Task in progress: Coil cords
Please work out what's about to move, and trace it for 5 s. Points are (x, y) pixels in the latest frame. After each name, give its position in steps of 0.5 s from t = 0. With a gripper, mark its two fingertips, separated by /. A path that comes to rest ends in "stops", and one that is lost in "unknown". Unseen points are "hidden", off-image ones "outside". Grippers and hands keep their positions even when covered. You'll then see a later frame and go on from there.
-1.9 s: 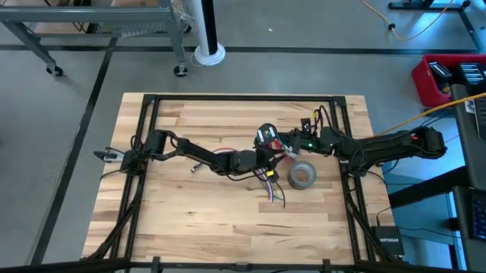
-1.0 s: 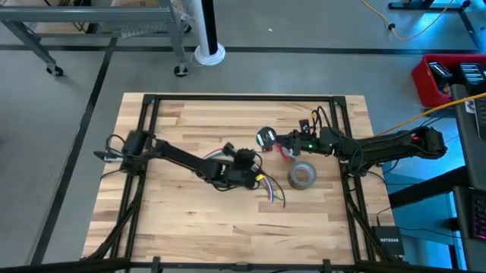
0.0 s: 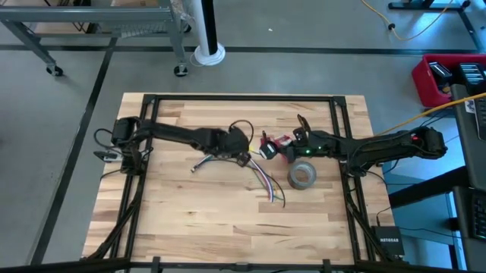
round black cord winder: (268, 150) (269, 146) (270, 141) (269, 139) (267, 136) (264, 133) (260, 131) (257, 128) (254, 129) (251, 132) (252, 138)
green cord: (258, 149) (259, 143) (259, 136) (262, 136) (263, 138) (262, 137) (261, 135) hidden (254, 132) (251, 134) (252, 139)
robot's left gripper: (238, 147)/(238, 147) (244, 145)/(244, 145) (254, 141)/(254, 141) (254, 125)/(254, 125) (262, 134)/(262, 134) (266, 138)/(266, 138) (268, 140)/(268, 140) (264, 145)/(264, 145) (257, 142)/(257, 142) (250, 141)/(250, 141) (245, 138)/(245, 138)
robot's right gripper: (274, 149)/(274, 149) (276, 152)/(276, 152) (275, 141)/(275, 141) (277, 138)/(277, 138) (272, 136)/(272, 136) (269, 133)/(269, 133) (262, 128)/(262, 128) (261, 128)/(261, 127) (260, 130)/(260, 130) (257, 134)/(257, 134) (257, 139)/(257, 139)

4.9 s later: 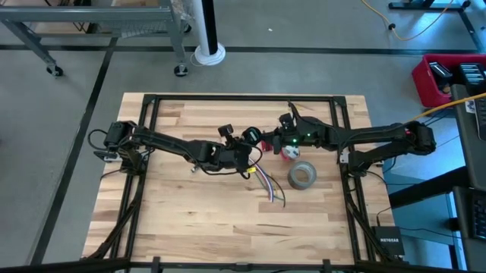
round black cord winder: (251, 136) (254, 143) (254, 145) (255, 149) (255, 147) (255, 139) (254, 132) (247, 134) (241, 139) (236, 137) (234, 133)
green cord: (251, 138) (253, 144) (254, 146) (254, 149) (254, 147) (253, 140) (251, 134) (246, 136) (241, 141) stops
robot's left gripper: (245, 138)/(245, 139) (244, 139)/(244, 139) (241, 139)/(241, 139) (242, 135)/(244, 139) (247, 139)/(247, 140) (247, 140)/(247, 140) (247, 133)/(247, 133) (236, 131)/(236, 131) (229, 134)/(229, 134) (224, 137)/(224, 137) (225, 133)/(225, 133)
robot's right gripper: (257, 138)/(257, 138) (259, 146)/(259, 146) (261, 149)/(261, 149) (261, 152)/(261, 152) (261, 152)/(261, 152) (260, 149)/(260, 149) (260, 134)/(260, 134) (251, 143)/(251, 143) (245, 141)/(245, 141) (238, 143)/(238, 143) (239, 137)/(239, 137)

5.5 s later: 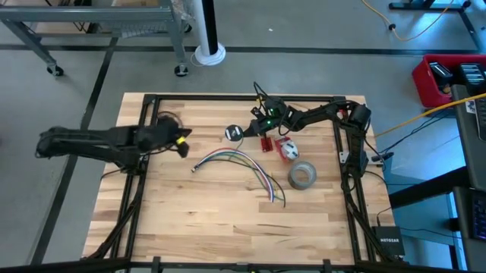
round black cord winder: (234, 133) (234, 131) (234, 131) (234, 131) (234, 130) (235, 130) (245, 127) (257, 131) (263, 146) (268, 161) (246, 179)
green cord: (238, 140) (238, 140) (238, 140) (238, 140) (238, 140) (240, 139) (248, 136) (257, 140) (263, 152) (268, 165) (250, 187)
robot's left gripper: (193, 130)/(193, 130) (193, 146)/(193, 146) stops
robot's right gripper: (239, 136)/(239, 136) (239, 134)/(239, 134) (239, 135)/(239, 135) (239, 134)/(239, 134) (239, 134)/(239, 134) (240, 133)/(240, 133) (251, 129)/(251, 129) (262, 132)/(262, 132) (281, 138)/(281, 138) (273, 161)/(273, 161) (249, 184)/(249, 184)

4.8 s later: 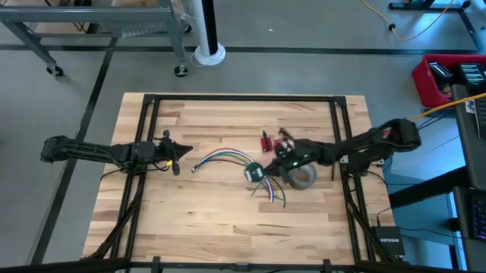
round black cord winder: (254, 173) (232, 188) (231, 192) (230, 187) (229, 184) stops
green cord: (257, 180) (238, 196) (239, 200) (229, 195) (223, 193) stops
robot's right gripper: (260, 174)/(260, 174) (238, 189)/(238, 189) (236, 191)/(236, 191) (235, 190)/(236, 188) (234, 177)/(236, 175) (233, 178)/(234, 175) (234, 172)/(235, 170) (258, 156)/(260, 152) (293, 147)/(293, 143) (295, 158)/(294, 155) (299, 157)/(299, 154)

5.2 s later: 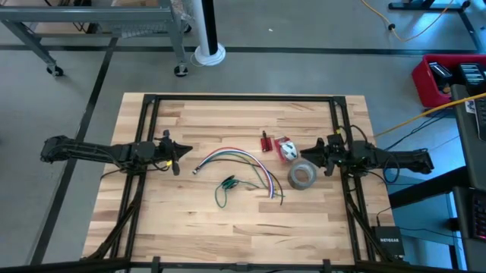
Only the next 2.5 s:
robot's right gripper: (301, 156)/(300, 153) (301, 145)/(301, 142) stops

